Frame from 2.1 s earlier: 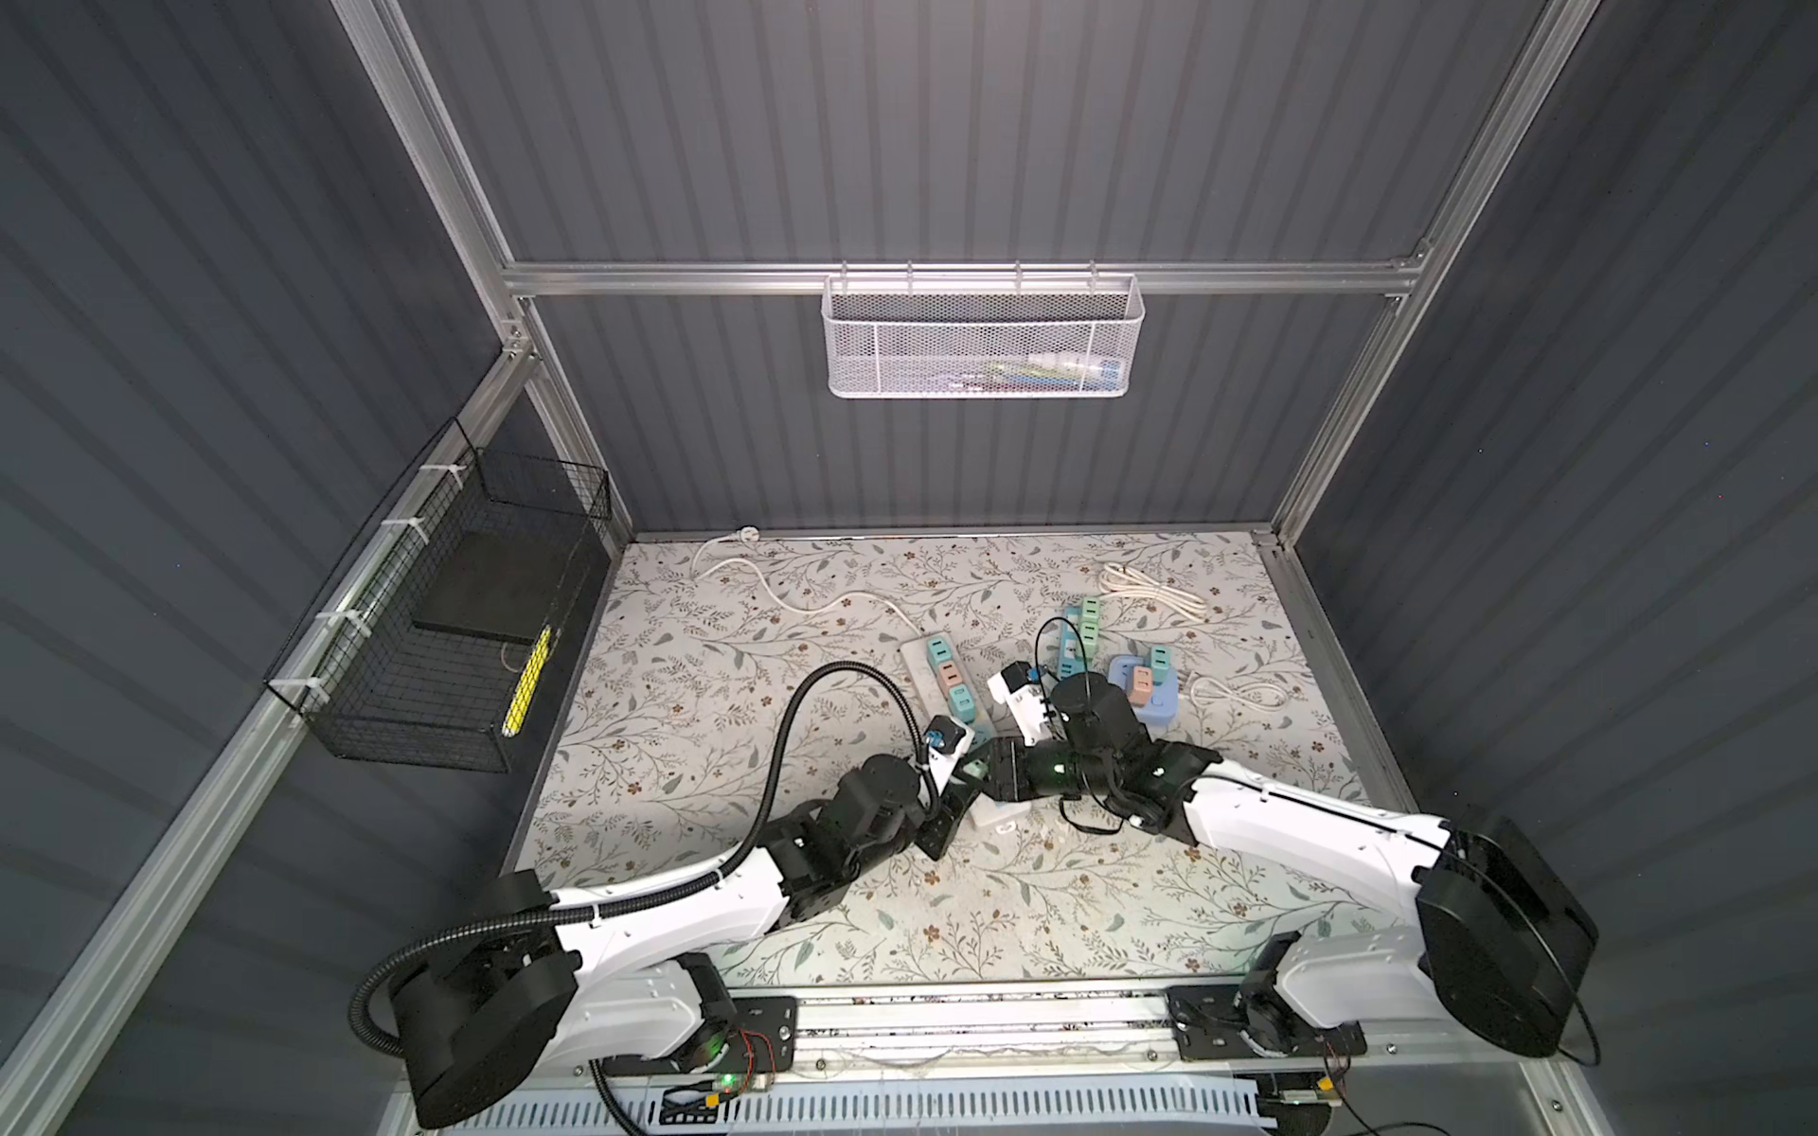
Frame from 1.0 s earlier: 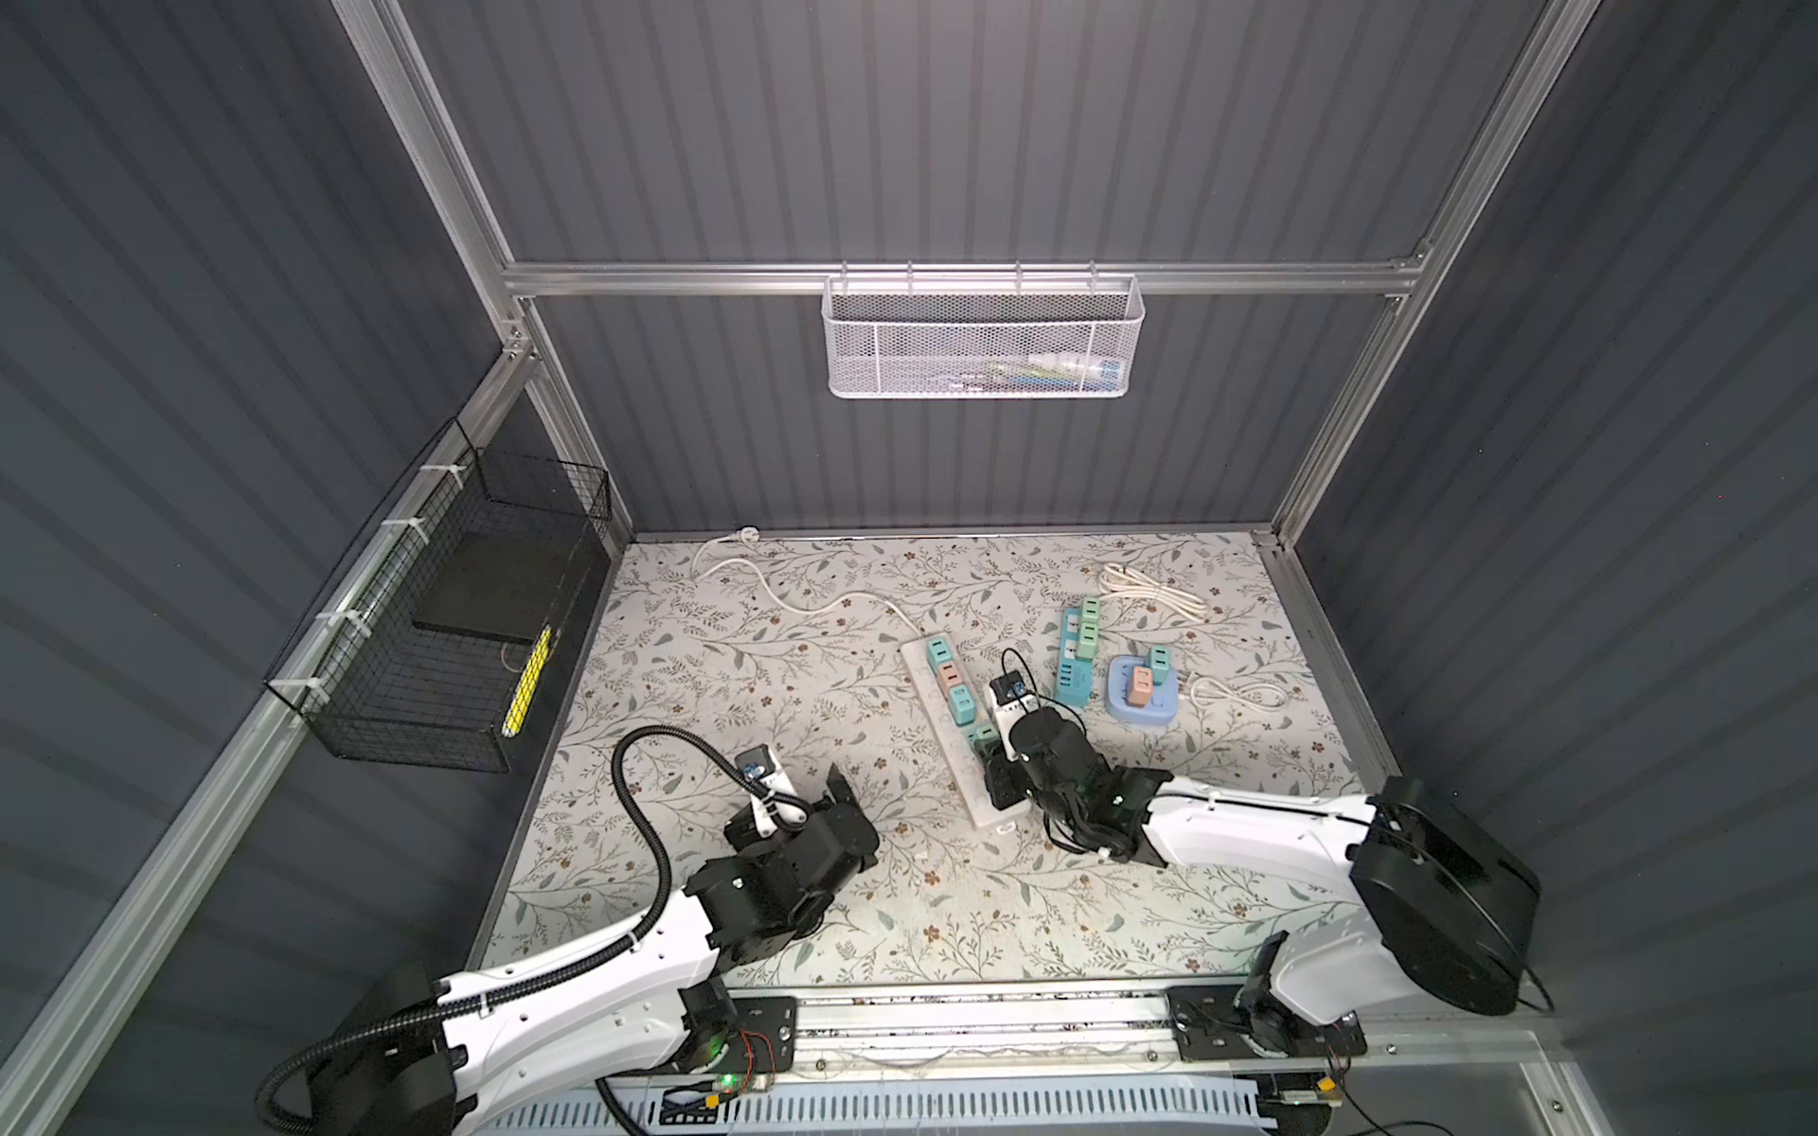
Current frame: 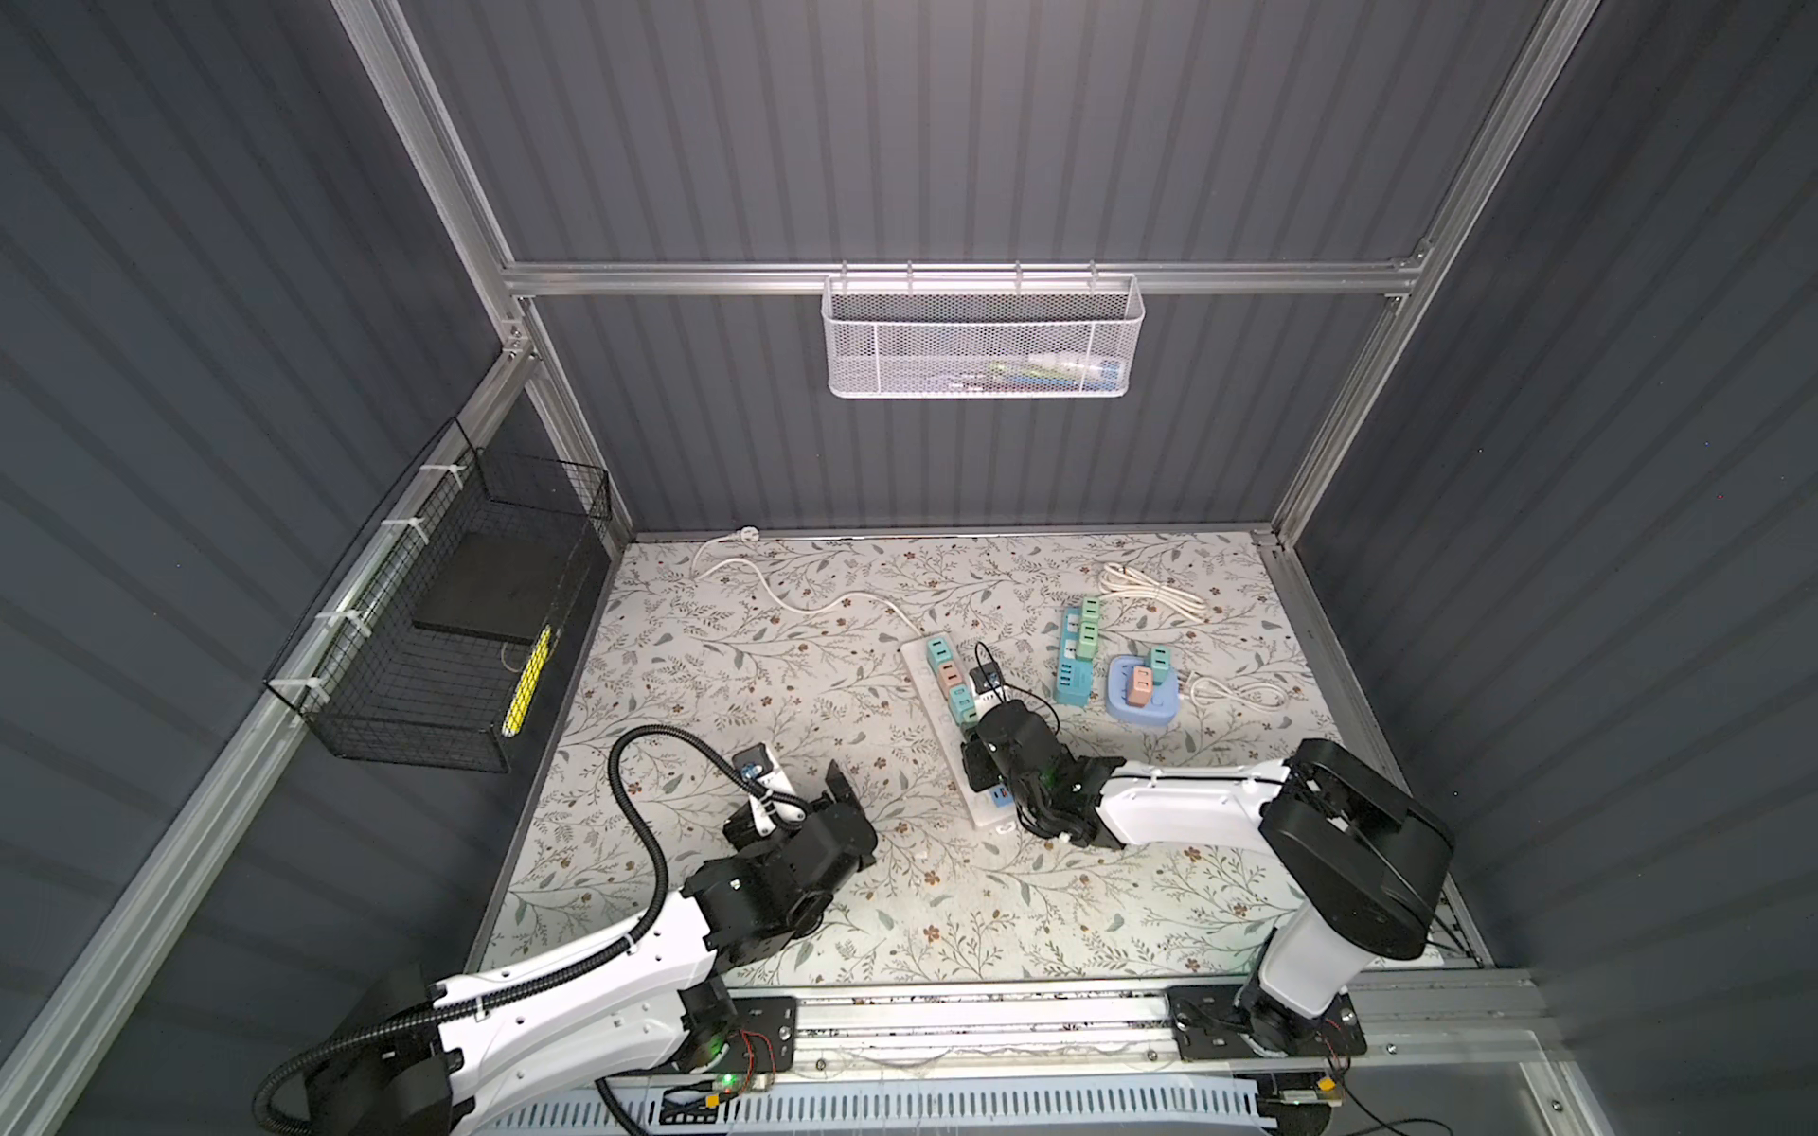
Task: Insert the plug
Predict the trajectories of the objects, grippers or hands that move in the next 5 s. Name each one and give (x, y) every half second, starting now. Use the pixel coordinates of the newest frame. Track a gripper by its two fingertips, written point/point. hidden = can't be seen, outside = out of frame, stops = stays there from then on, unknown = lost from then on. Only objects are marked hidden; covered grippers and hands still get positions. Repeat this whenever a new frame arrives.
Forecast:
robot's left gripper: (763, 796)/(835, 766) (763, 795)/(835, 766) (763, 794)/(835, 766) (753, 794)/(825, 763) (743, 783)/(818, 755) (750, 770)/(828, 746) (762, 762)/(840, 740) (773, 743)/(853, 726) (782, 734)/(862, 720) stops
robot's right gripper: (964, 727)/(982, 720) (964, 727)/(982, 721) (962, 731)/(981, 725) (953, 732)/(971, 726) (944, 731)/(985, 715) (960, 717)/(1001, 702) (969, 727)/(1011, 714) (1080, 651)/(1135, 661) (1121, 668)/(1185, 689) stops

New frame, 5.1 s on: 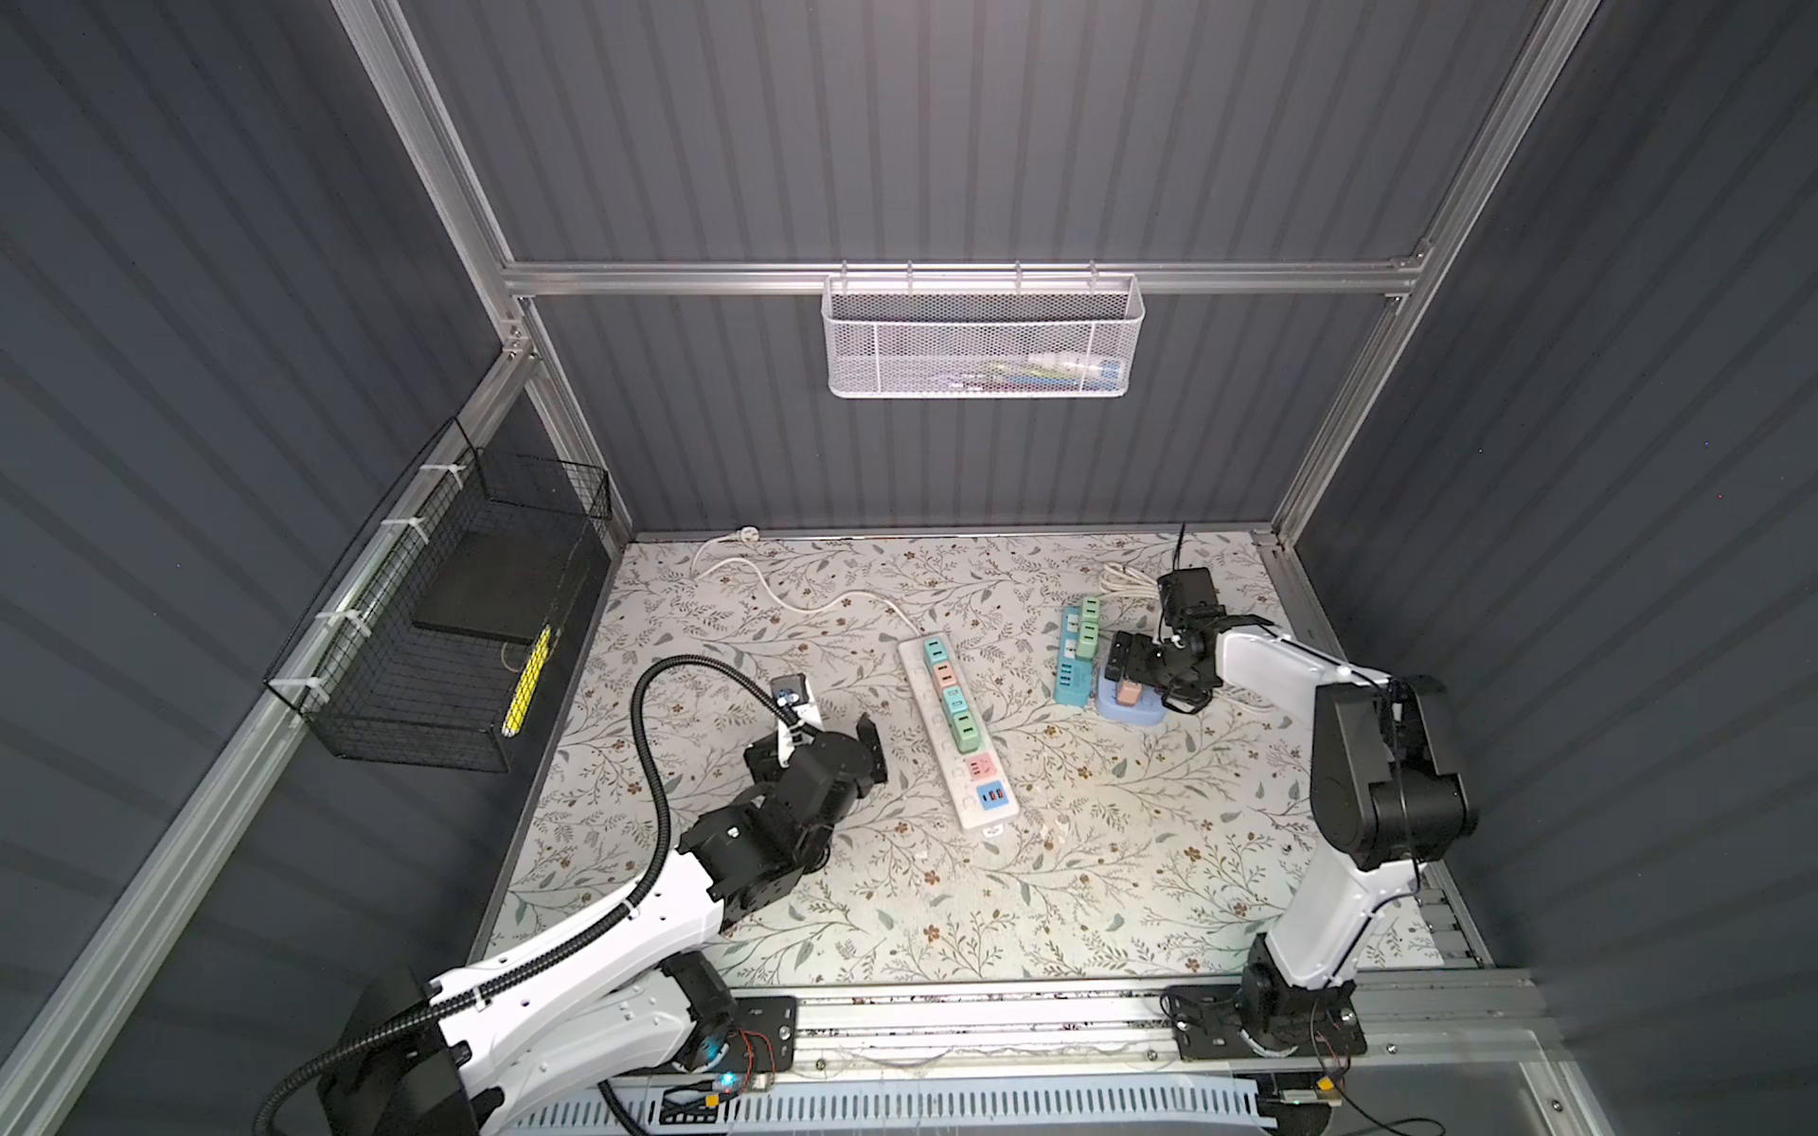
blue square socket block: (1131, 687) (1091, 687) (1073, 691) (1055, 695) stops
teal power strip: (1077, 650) (1054, 645) (1046, 637) stops
robot's left gripper: (787, 732)/(865, 718) (782, 733)/(860, 719) (776, 733)/(855, 719) (772, 713)/(855, 703) (765, 687)/(850, 680) (791, 674)/(866, 696) (710, 706)/(780, 709) (709, 693)/(777, 691) stops
robot's right gripper: (1106, 669)/(1165, 687) (1065, 671)/(1123, 683) (1026, 678)/(1084, 690) (1059, 669)/(1122, 681) (1120, 647)/(1189, 660) (1156, 641)/(1226, 657) (1159, 652)/(1229, 658) (1159, 673)/(1229, 671) (1160, 681)/(1230, 678) (1191, 666)/(1262, 677) (1192, 665)/(1264, 676)

